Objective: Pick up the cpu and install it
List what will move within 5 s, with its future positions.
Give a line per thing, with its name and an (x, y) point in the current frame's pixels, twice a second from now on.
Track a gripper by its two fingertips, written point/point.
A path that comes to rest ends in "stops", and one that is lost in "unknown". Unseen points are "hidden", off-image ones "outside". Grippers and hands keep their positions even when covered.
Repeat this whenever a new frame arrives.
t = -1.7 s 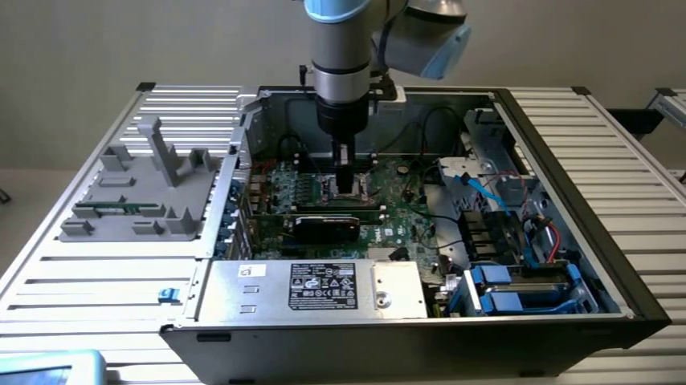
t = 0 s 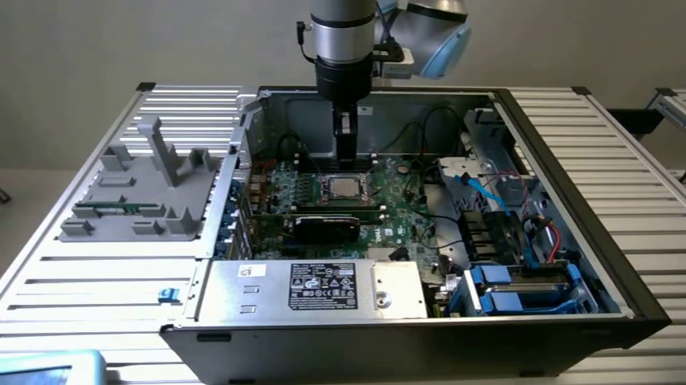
gripper: (346, 168)/(345, 146) (346, 168)/(345, 146) (346, 168)/(345, 146) (346, 167)/(345, 148) (346, 164)/(346, 153) (346, 159)/(346, 158) (349, 159)/(349, 158) (355, 159)/(355, 158) (364, 158)/(364, 158) (376, 158)/(376, 158) (389, 158)/(389, 157)

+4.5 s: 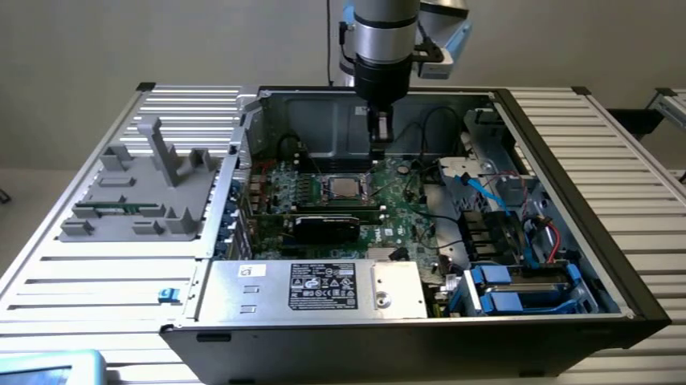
metal CPU socket retention bracket: (366, 183) (366, 183) (366, 183) (366, 183) (366, 183) (366, 183) (366, 183) (363, 183) (358, 184) (353, 185) (348, 186)
gripper: (376, 158)/(376, 158) (389, 158)/(389, 157) (400, 159)/(400, 159) (406, 163)/(406, 162) (407, 166)/(407, 165) (406, 168)/(406, 167) (403, 167)/(403, 166) (395, 167)/(395, 166) (387, 166)/(387, 165) (378, 166)/(378, 165) (367, 166)/(367, 165)

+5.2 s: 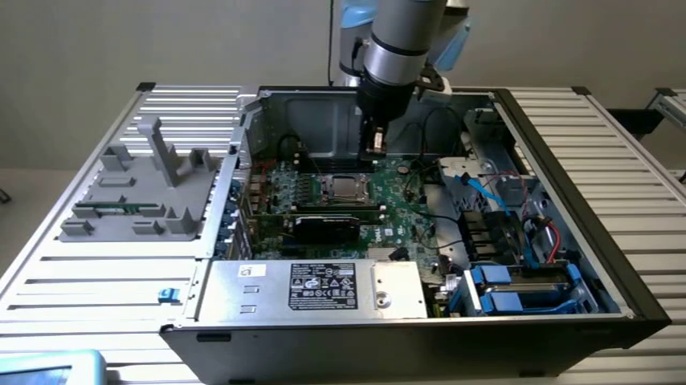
gripper: (362, 166)/(362, 165) (353, 166)/(353, 166) (343, 169)/(343, 168) (336, 171)/(336, 171) (331, 173)/(331, 173) (329, 176)/(329, 175) (327, 178)/(327, 177) (328, 181)/(328, 180) stops

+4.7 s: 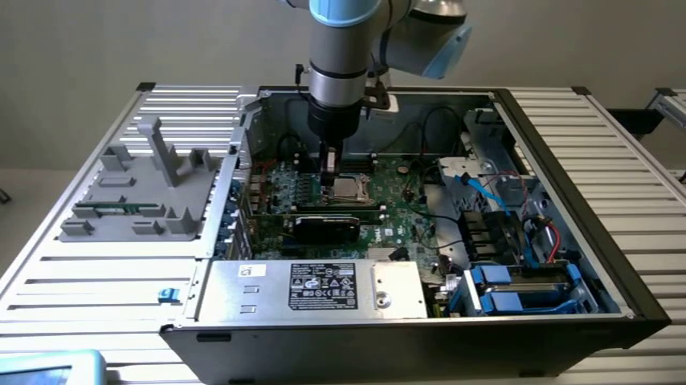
gripper: (327, 184)/(327, 183) (326, 185)/(326, 185) (326, 187)/(326, 186) (325, 188)/(325, 187) (325, 188)/(325, 188) (323, 189)/(323, 188) (319, 188)/(319, 187) (315, 183)/(315, 182) (310, 177)/(310, 176) (306, 171)/(306, 170) (304, 165)/(304, 164)

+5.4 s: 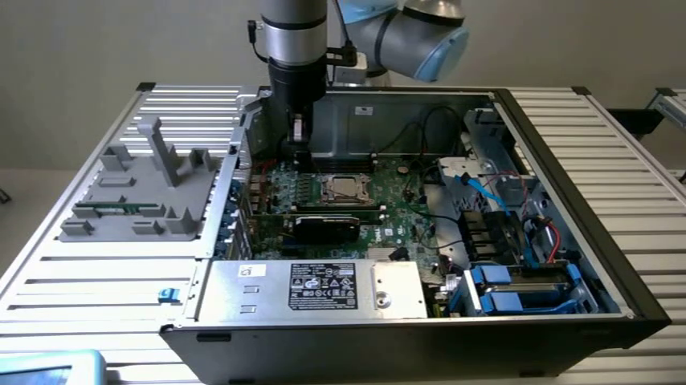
gripper: (304, 160)/(304, 159) (305, 153)/(305, 152) (303, 144)/(303, 144) stops

